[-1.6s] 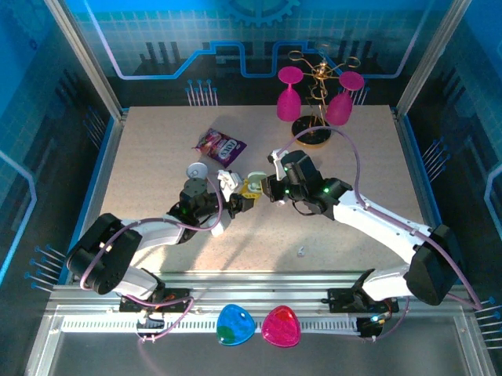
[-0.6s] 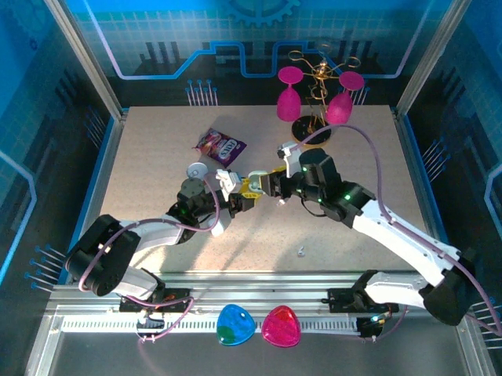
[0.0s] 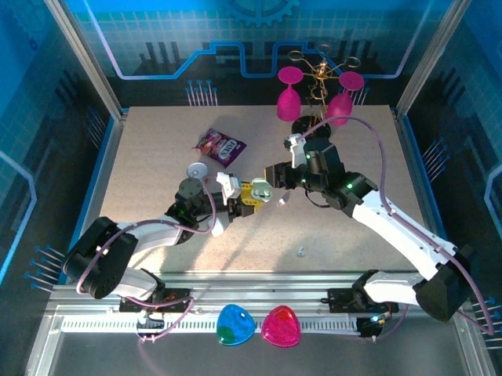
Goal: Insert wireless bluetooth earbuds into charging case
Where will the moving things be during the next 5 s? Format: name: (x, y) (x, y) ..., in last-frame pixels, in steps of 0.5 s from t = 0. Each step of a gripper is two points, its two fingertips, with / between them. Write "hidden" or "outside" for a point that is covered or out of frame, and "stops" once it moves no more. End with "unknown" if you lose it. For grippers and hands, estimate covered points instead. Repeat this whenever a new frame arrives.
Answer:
pale green charging case: (261, 190) (261, 190) (261, 191) (261, 192) (260, 192) (261, 191) (262, 190) (260, 179) (260, 177) (264, 174) (269, 172)
robot's left gripper: (260, 191)/(263, 200) (260, 190)/(263, 199) (260, 189)/(262, 198) (261, 189)/(263, 199) (260, 190)/(261, 199) (261, 189)/(262, 199) (262, 189)/(262, 199) (259, 175)/(262, 185) (259, 173)/(262, 183) (260, 174)/(263, 184) (257, 166)/(266, 195)
robot's right gripper: (268, 167)/(281, 165) (267, 171)/(280, 169) (271, 179)/(284, 175) (266, 189)/(278, 181) (266, 190)/(276, 181) (267, 194)/(277, 181) (262, 196)/(271, 184) (262, 182)/(267, 187) (266, 172)/(266, 181) (263, 175)/(264, 178) (275, 170)/(275, 174)

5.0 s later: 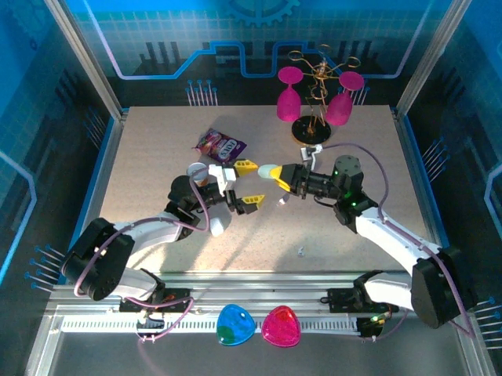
pale green charging case: (269, 172) (299, 175) (329, 179) (331, 177) (334, 175) (334, 175) hidden hidden hidden hidden hidden
white charging case: (216, 227) (216, 227) (216, 227) (216, 227) (216, 227) (216, 227) (216, 227) (216, 227) (215, 227) (215, 224) (220, 214)
robot's left gripper: (257, 166)/(266, 195) (256, 178)/(264, 208) (258, 185)/(266, 214) (258, 185)/(266, 214) (256, 182)/(265, 210) (228, 186)/(248, 204) (197, 218)/(222, 213) (201, 222)/(223, 212) (203, 225)/(220, 218) (206, 225)/(216, 220) (217, 204)/(227, 198)
robot's right gripper: (274, 170)/(275, 174) (321, 177)/(323, 181) (330, 176)/(333, 181) (334, 169)/(339, 177) (340, 168)/(349, 181) (319, 169)/(338, 175) (285, 188)/(306, 184) (284, 190)/(306, 185) (286, 188)/(308, 183) (288, 185)/(309, 180) (273, 202)/(291, 193)

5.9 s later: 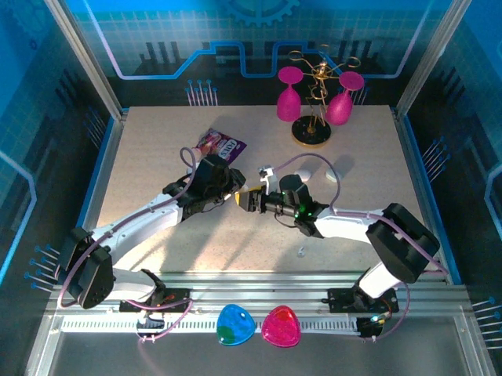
white charging case: (231, 191) (241, 188) (259, 190) (273, 195) (272, 203) (271, 203) (271, 201) (269, 202) (267, 202) (265, 203) (264, 205)
robot's left gripper: (233, 186)/(241, 179) (227, 189)/(246, 173) (233, 173)/(255, 181) (259, 186)/(264, 214) (266, 196)/(266, 214) (268, 201)/(267, 208) (268, 201)/(267, 206) (267, 205)/(266, 210) (264, 205)/(264, 211) (261, 203)/(261, 208) (260, 206)/(260, 211)
robot's right gripper: (237, 192)/(245, 190) (242, 191)/(244, 190) (270, 185)/(272, 184) (276, 202)/(277, 199) (275, 207)/(276, 204) (273, 207)/(274, 204) (274, 203)/(279, 192) (280, 189)/(288, 179) (290, 187)/(304, 175) (297, 187)/(314, 190) (286, 188)/(297, 189)

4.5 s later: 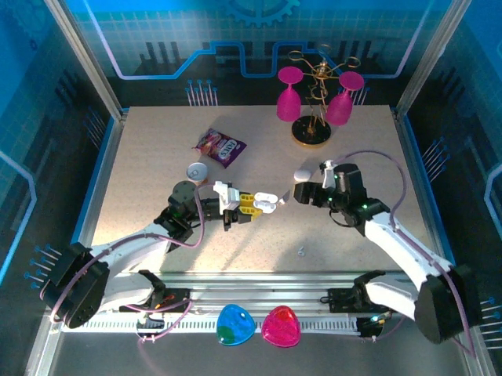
white charging case: (265, 203) (264, 205) (264, 207) (264, 207) (264, 206) (263, 201) (262, 194) (263, 191) stops
white earbud: (281, 202) (281, 202) (281, 202) (281, 202) hidden hidden hidden (260, 187) (259, 188) hidden hidden
robot's left gripper: (261, 203)/(261, 208) (260, 206)/(260, 211) (260, 207)/(260, 212) (260, 207)/(260, 212) (260, 208)/(260, 213) (259, 202)/(260, 206) (258, 194)/(260, 198) (260, 192)/(262, 195) stops
robot's right gripper: (297, 187)/(314, 190) (286, 188)/(298, 189) (280, 191)/(289, 191) (279, 197)/(287, 196) (280, 197)/(284, 197) (287, 188)/(291, 187) (285, 180)/(290, 178) (270, 179)/(274, 177) (263, 182)/(267, 179) (260, 183)/(263, 180) (258, 182)/(270, 174)

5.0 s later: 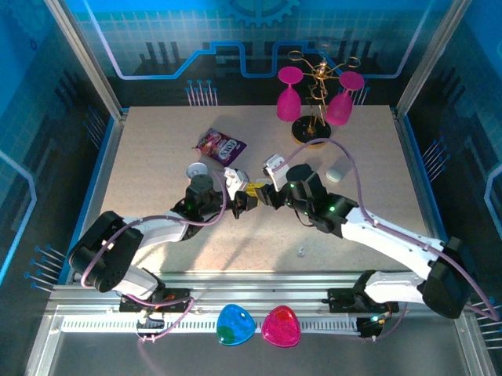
white earbud: hidden hidden (261, 193) (261, 193) (261, 193) (261, 193) (261, 193) (260, 193) (260, 194) (250, 187) (249, 186)
white earbud: (300, 252) (300, 252) (300, 252) hidden hidden hidden hidden hidden hidden (288, 250) hidden
robot's left gripper: (262, 189)/(264, 193) (262, 191)/(264, 195) (262, 194)/(263, 198) (262, 194)/(263, 199) (262, 194)/(263, 199) (262, 194)/(263, 199) (262, 194)/(263, 199) (261, 194)/(263, 199) (261, 194)/(262, 199) (251, 188)/(253, 192) (251, 186)/(253, 190)
robot's right gripper: (258, 181)/(271, 173) (269, 175)/(280, 170) (299, 177)/(312, 176) (300, 228)/(315, 228) (296, 253)/(312, 254) (294, 253)/(309, 254) (292, 253)/(307, 254) (287, 251)/(299, 252) (280, 244)/(292, 244) (272, 240)/(285, 238) (280, 247)/(293, 244)

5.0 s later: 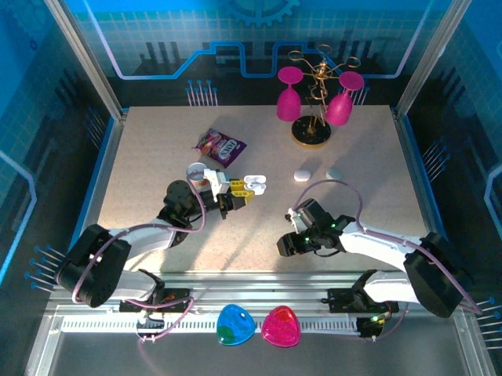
robot's right gripper: (280, 247)/(293, 244) (278, 244)/(291, 240) (281, 255)/(293, 252) (282, 245)/(293, 242) (281, 248)/(289, 246) (285, 251)/(290, 249) (285, 248)/(289, 247) (285, 250)/(296, 246) (284, 256)/(293, 252) (287, 256)/(293, 253) (285, 235)/(291, 231)

